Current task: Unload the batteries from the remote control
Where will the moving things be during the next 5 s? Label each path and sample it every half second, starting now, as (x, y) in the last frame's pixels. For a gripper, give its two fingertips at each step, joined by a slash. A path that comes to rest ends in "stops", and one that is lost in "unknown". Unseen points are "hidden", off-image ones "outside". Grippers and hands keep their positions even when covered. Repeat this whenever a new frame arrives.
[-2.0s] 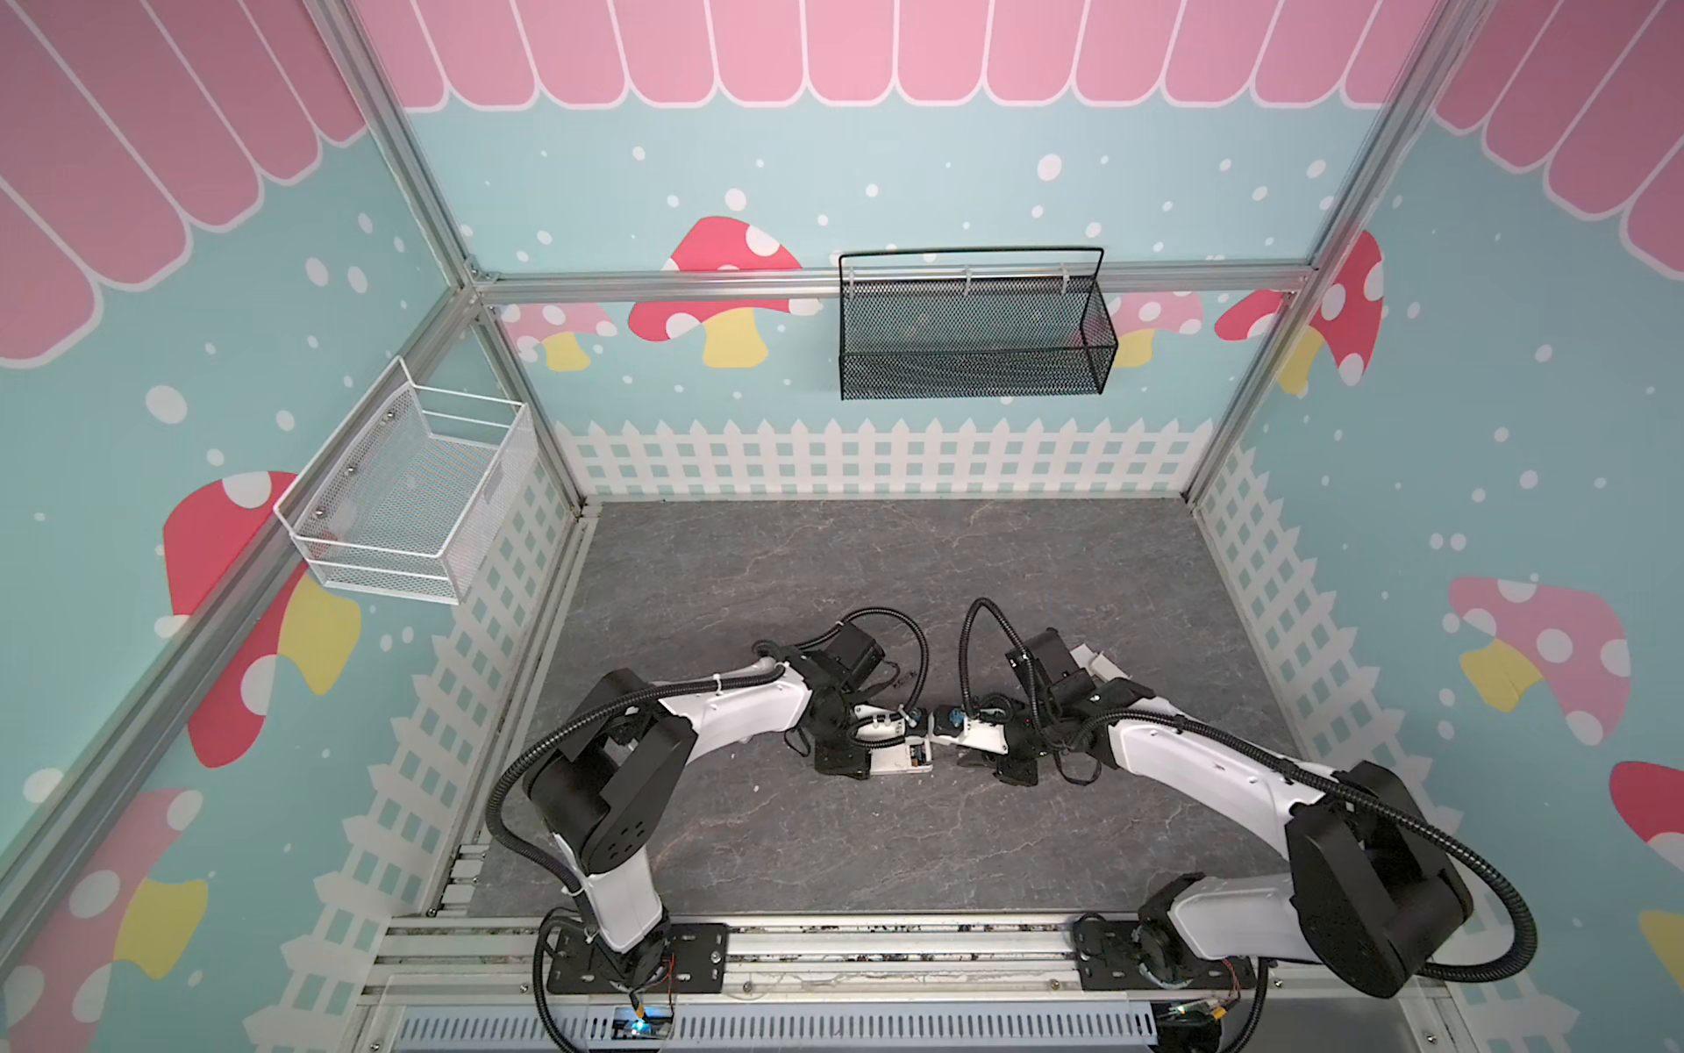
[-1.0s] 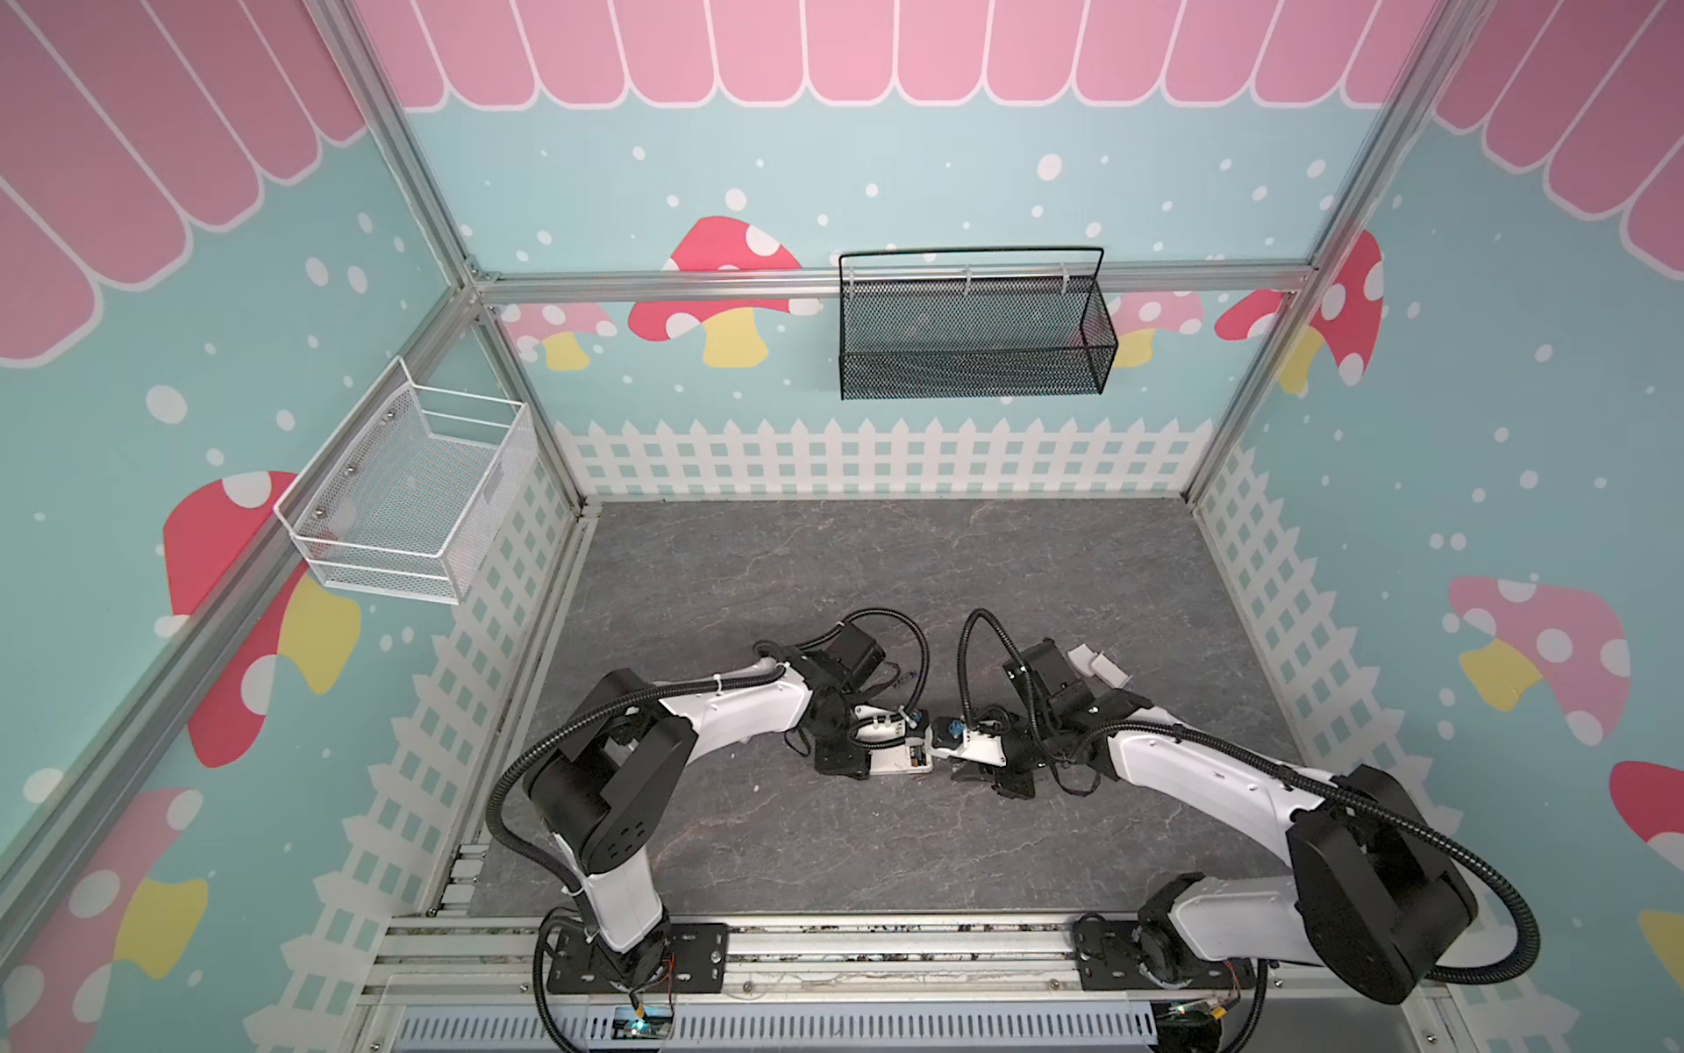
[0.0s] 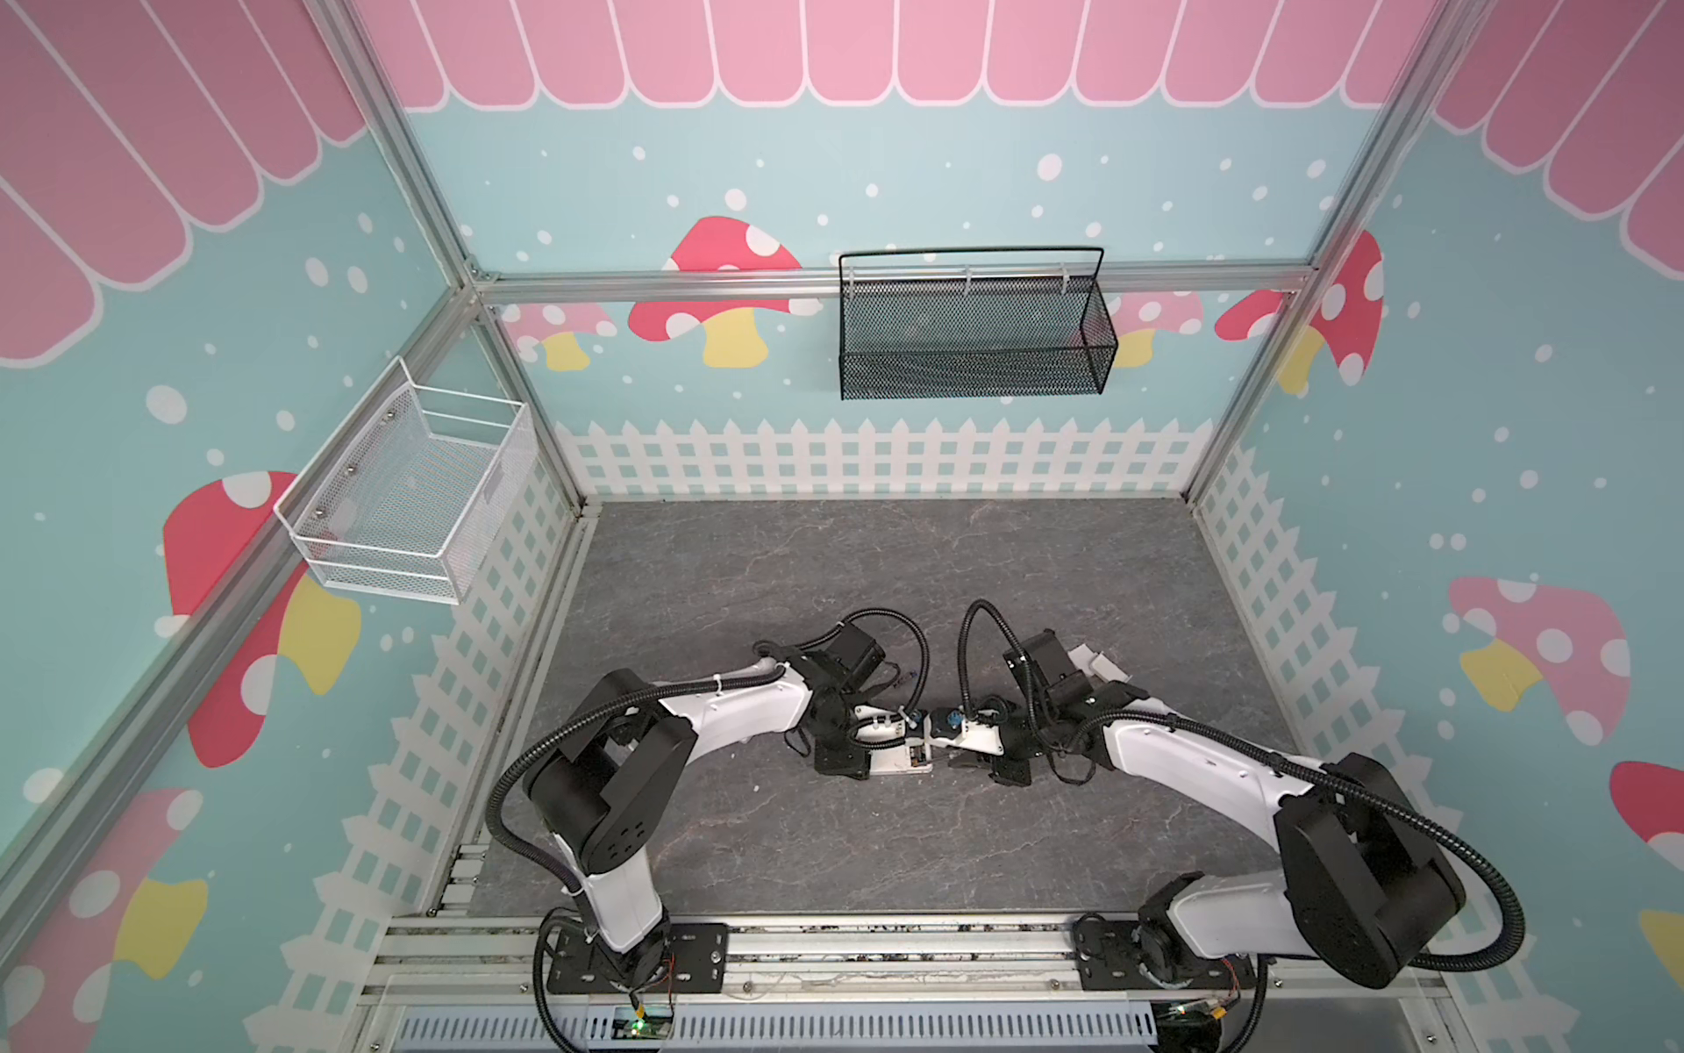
white remote control with green sticker: (881, 756) (881, 756) (881, 756) (881, 756) (881, 754) (873, 746) (859, 734) (846, 715) (837, 697) stops
small screwdriver: (960, 756) (960, 756) (960, 756) (958, 760) (959, 764) (946, 804) (921, 866) (917, 902) (943, 873) (955, 885) (953, 887)
black battery: (918, 756) (918, 756) (918, 756) (918, 756) (920, 754) hidden hidden hidden (924, 895) stops
black battery: (916, 745) (916, 745) (916, 745) (916, 745) (916, 743) (908, 736) (895, 726) (882, 705) (870, 685) stops
left gripper: (866, 737)/(868, 777) (866, 737)/(868, 777) (866, 737)/(868, 777) (866, 737)/(868, 777) (866, 735)/(868, 775) (857, 728)/(861, 768) (843, 718)/(850, 757) (829, 701)/(837, 739) (817, 687)/(827, 723) stops
right gripper: (955, 753)/(952, 763) (955, 753)/(952, 763) (955, 753)/(952, 763) (955, 757)/(952, 768) (960, 762)/(958, 772) (951, 798)/(951, 808) (931, 855)/(934, 865) (929, 889)/(934, 899) (950, 861)/(955, 871) (961, 872)/(967, 882) (961, 874)/(966, 885)

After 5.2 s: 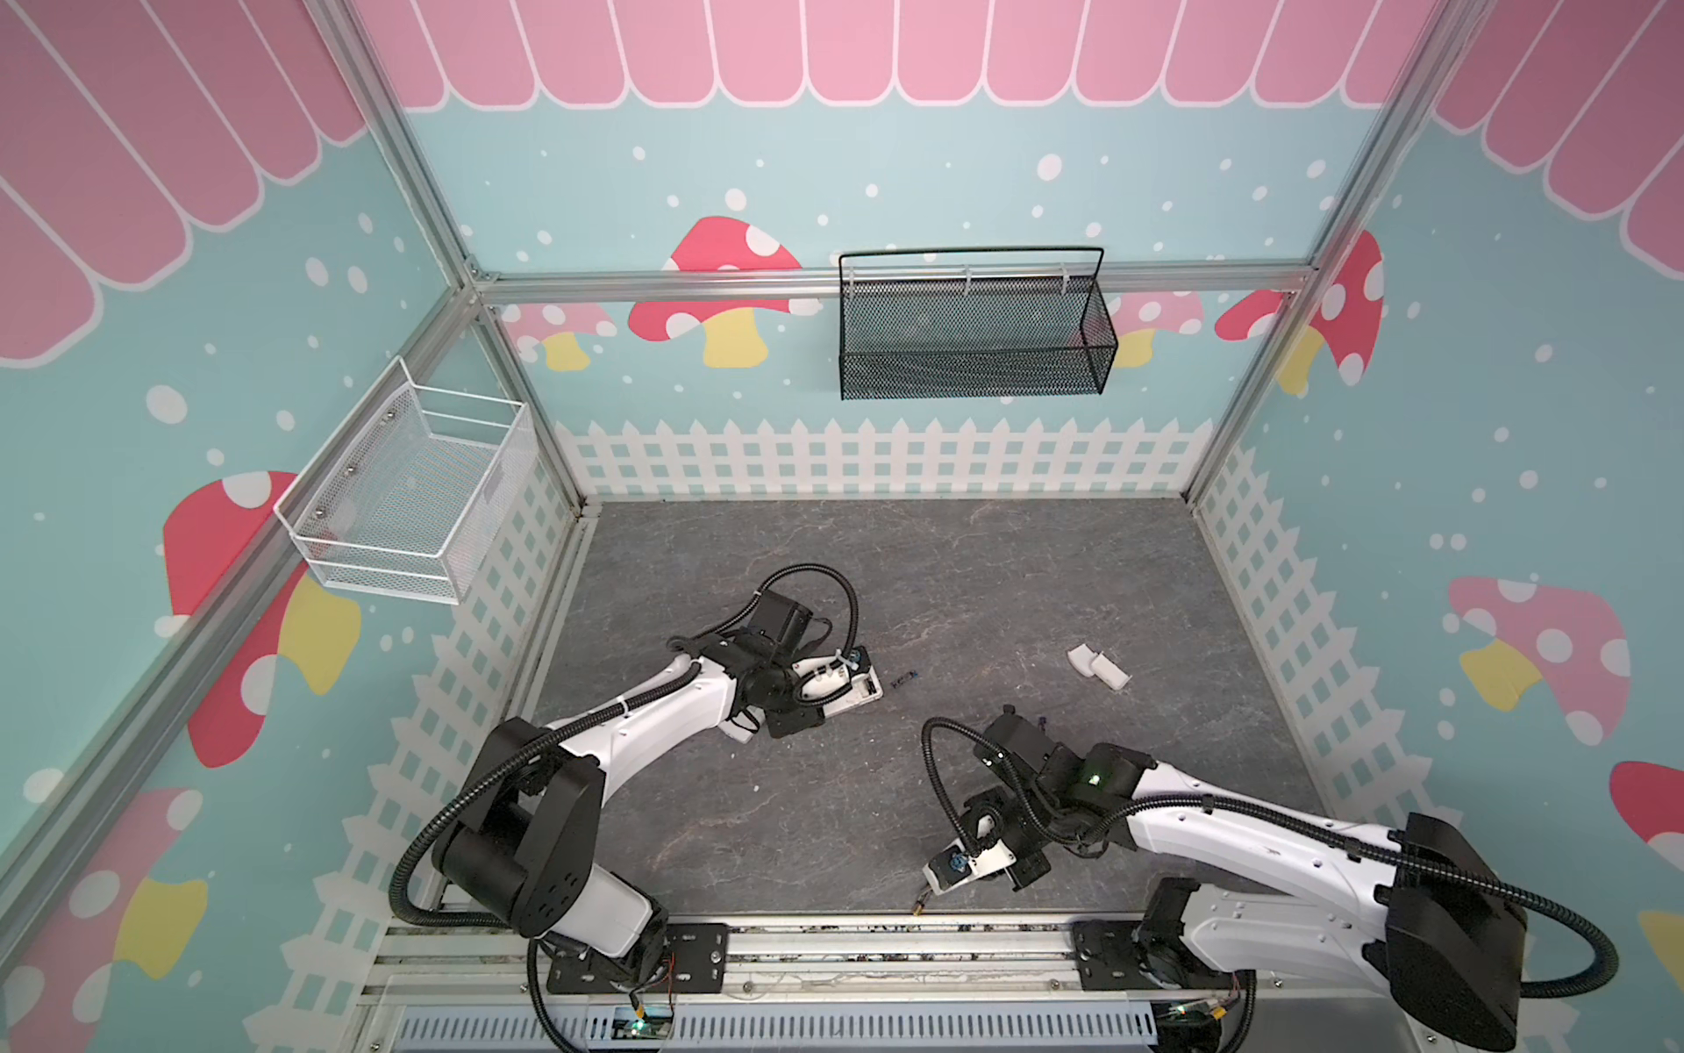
white remote control with green sticker: (832, 695) (832, 695) (832, 695) (832, 695) (834, 695) (838, 743) (832, 761) stops
small screwdriver: (950, 877) (955, 874) (960, 890) (948, 860) (950, 797) (935, 762) (913, 753) (869, 728) (846, 730) (871, 742) (880, 761)
black battery: (921, 900) (924, 898) (924, 898) (901, 880) (883, 869) stops
black battery: (863, 682) (863, 682) (863, 682) (863, 682) (866, 667) (864, 714) (858, 732) (820, 726) (787, 743) stops
left gripper: (811, 684)/(821, 721) (811, 684)/(821, 721) (811, 684)/(821, 721) (811, 684)/(821, 721) (813, 692)/(836, 721) (817, 738)/(841, 767) (824, 758)/(850, 787) (792, 694)/(804, 712) (760, 707)/(769, 732) (775, 736)/(771, 764) (782, 740)/(774, 769)
right gripper: (958, 863)/(963, 874) (963, 861)/(968, 871) (968, 877)/(974, 887) (958, 849)/(961, 860) (960, 794)/(958, 804) (946, 762)/(940, 772) (924, 753)/(918, 763) (878, 728)/(873, 738) (854, 728)/(851, 738) (883, 739)/(880, 749) (894, 757)/(891, 767)

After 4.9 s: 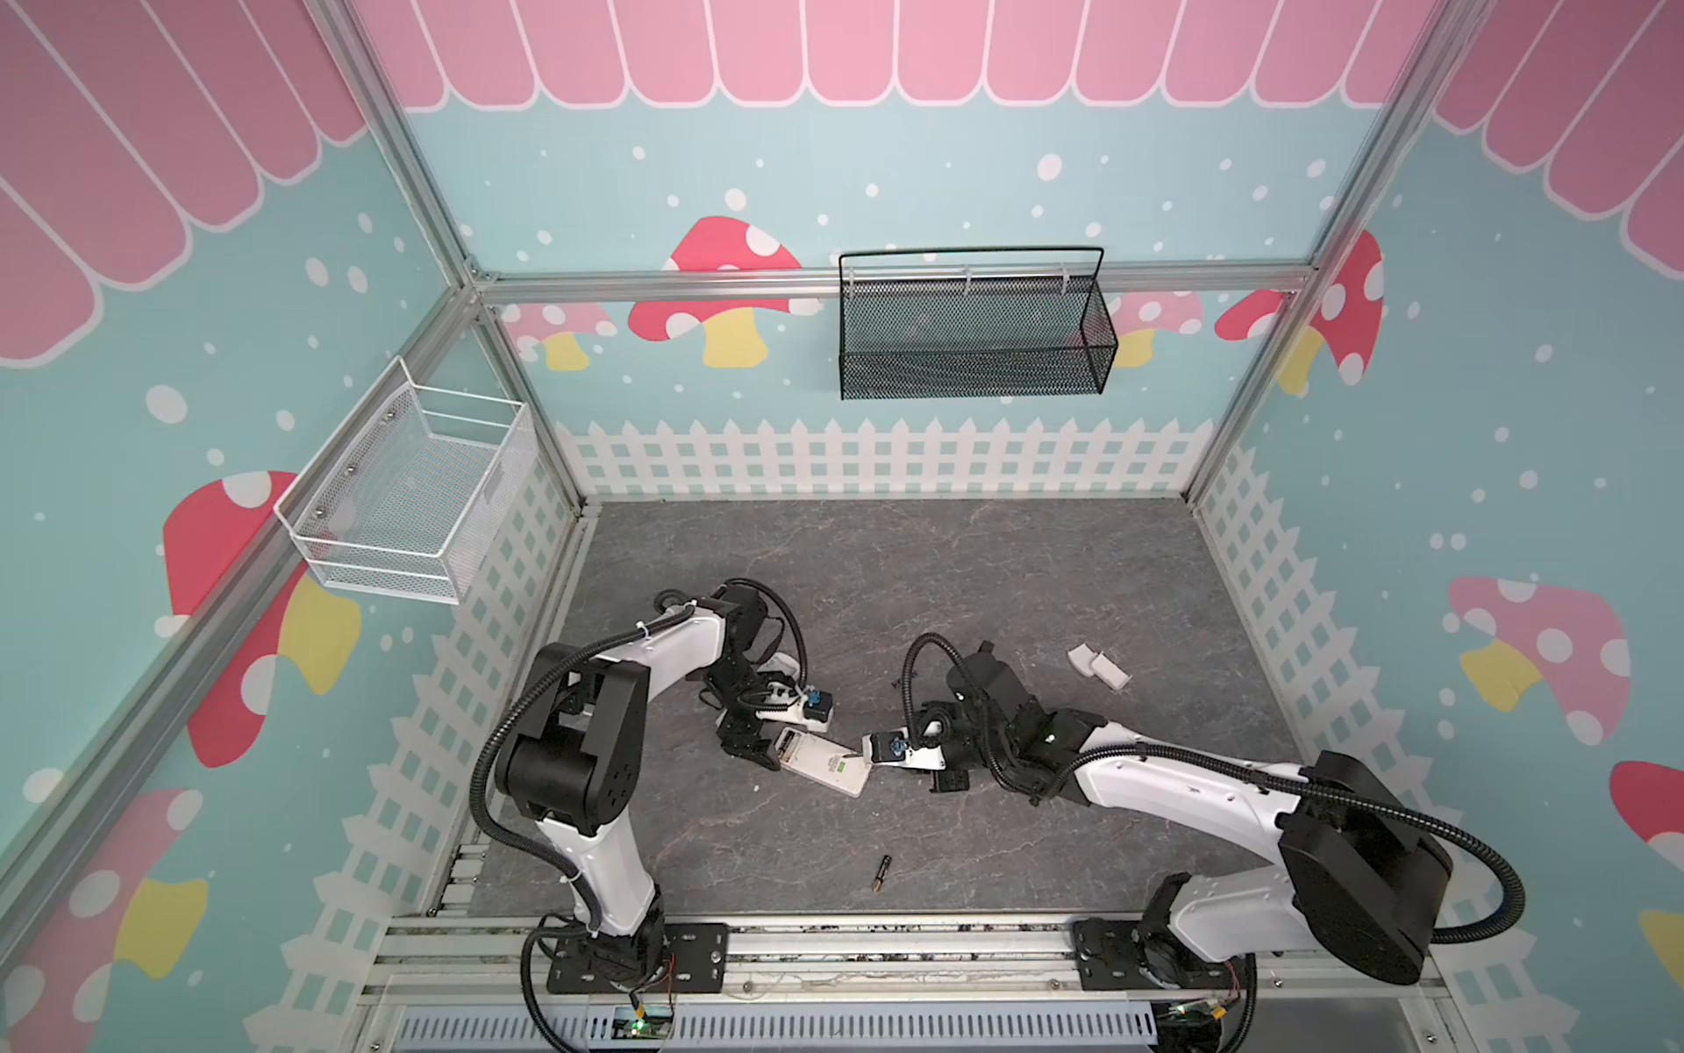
small screwdriver: (884, 761) (866, 763) (846, 763) (833, 763) (826, 763) stops
right gripper: (897, 756)/(895, 766) (881, 761)/(879, 771) (860, 761)/(858, 771) (845, 761)/(843, 771) (836, 761)/(834, 771) stops

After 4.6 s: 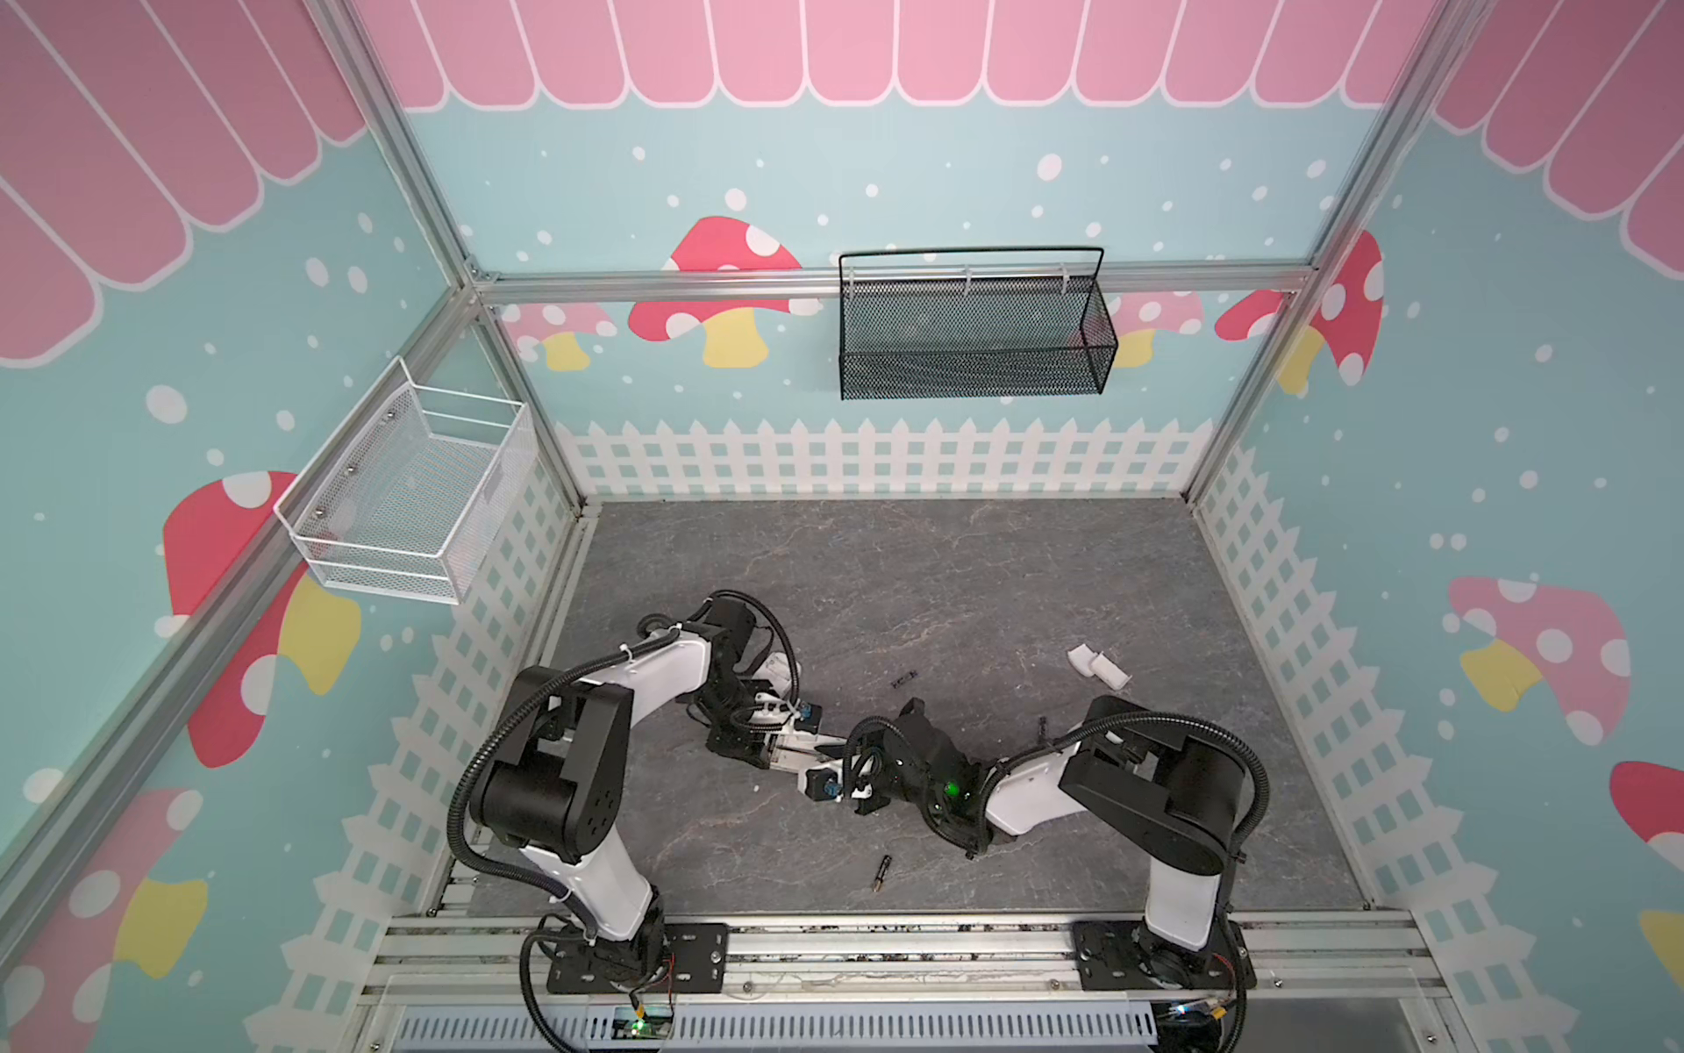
small screwdriver: (821, 758) (815, 761) (811, 763) (812, 763) (819, 763) (820, 761) (837, 758) (856, 752) (866, 748) (910, 733) (965, 714)
left gripper: (771, 740)/(766, 769) (767, 740)/(761, 767) (763, 740)/(758, 767) (763, 740)/(758, 769) (763, 740)/(757, 768) (761, 740)/(756, 767) (764, 738)/(759, 762) (770, 741)/(763, 758) (771, 747)/(763, 758) (799, 743)/(791, 753) (835, 738)/(827, 746)
right gripper: (837, 758)/(834, 769) (826, 758)/(825, 769) (818, 758)/(818, 769) (821, 758)/(820, 769) (832, 758)/(829, 769) (833, 758)/(831, 769) (850, 756)/(847, 766) (870, 750)/(867, 761) (879, 748)/(876, 758) (920, 737)/(914, 747) (971, 724)/(962, 732)

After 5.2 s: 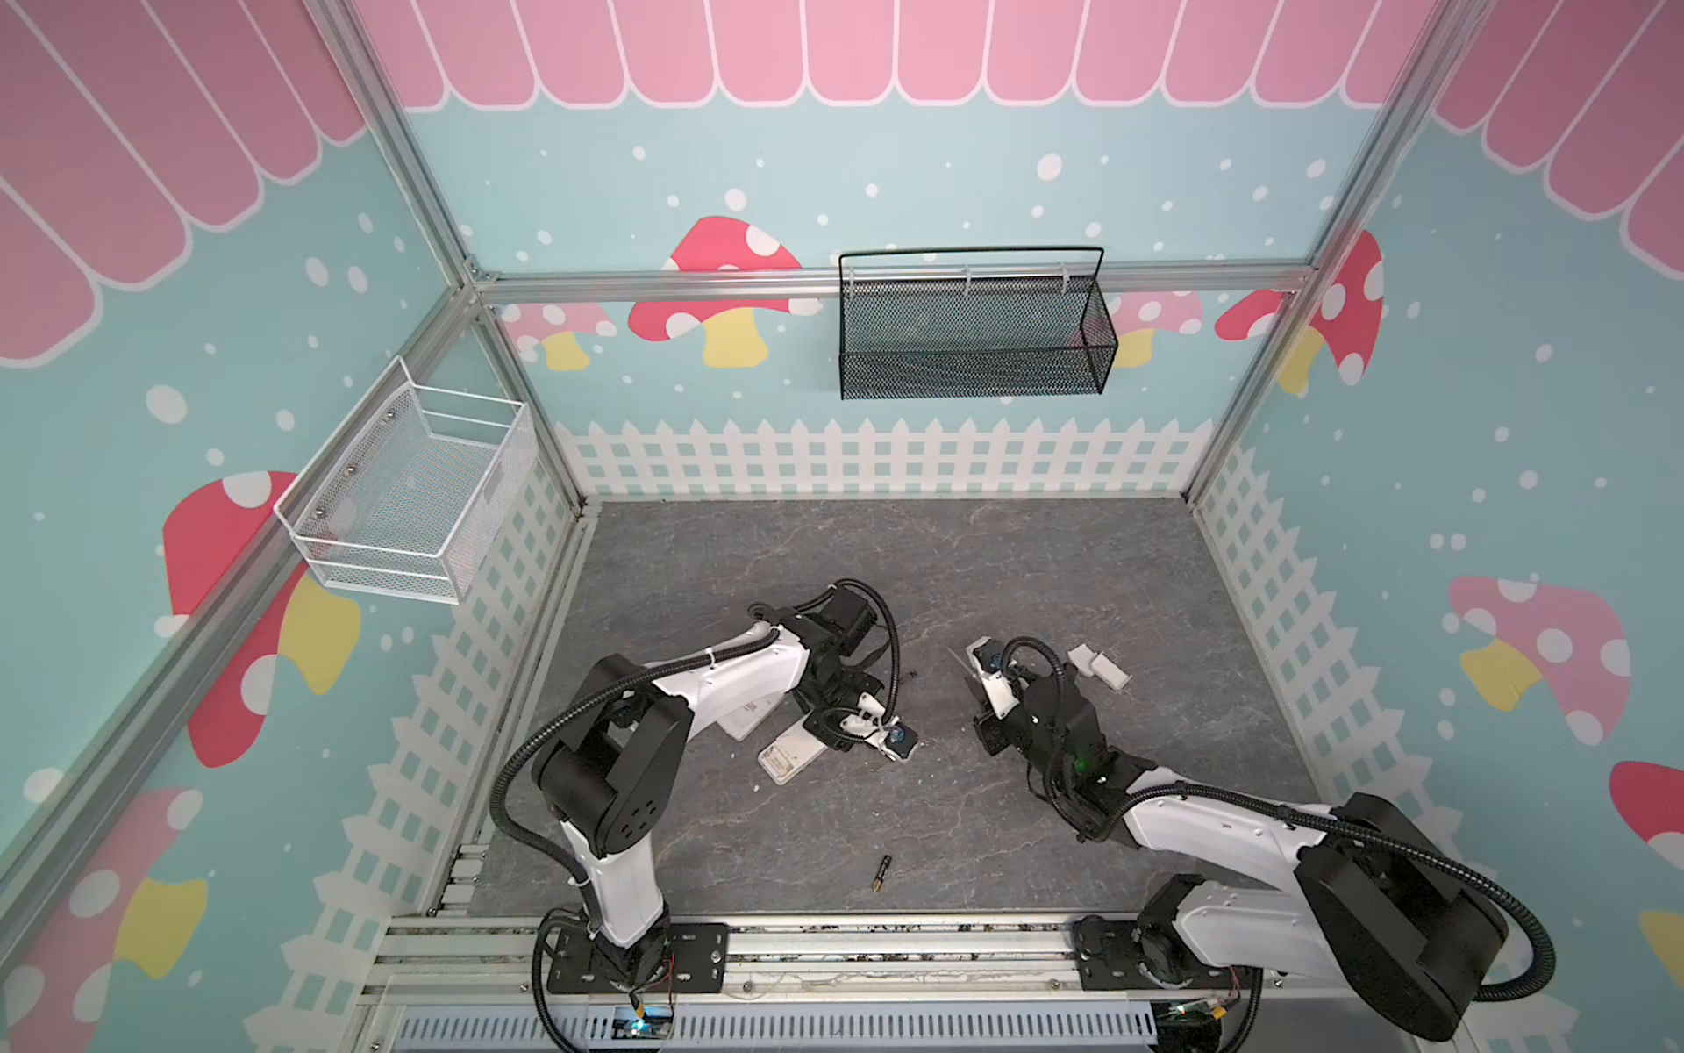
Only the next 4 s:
left gripper: (852, 740)/(845, 750) (855, 758)/(845, 766) (871, 711)/(863, 727) (817, 677)/(809, 702) (763, 643)/(756, 678) (735, 628)/(730, 673) stops
right gripper: (989, 719)/(979, 727) (995, 729)/(984, 734) (995, 727)/(976, 732) (1009, 687)/(998, 703) (1023, 648)/(1020, 675) (1056, 640)/(1056, 673) (1082, 649)/(1081, 685) stops

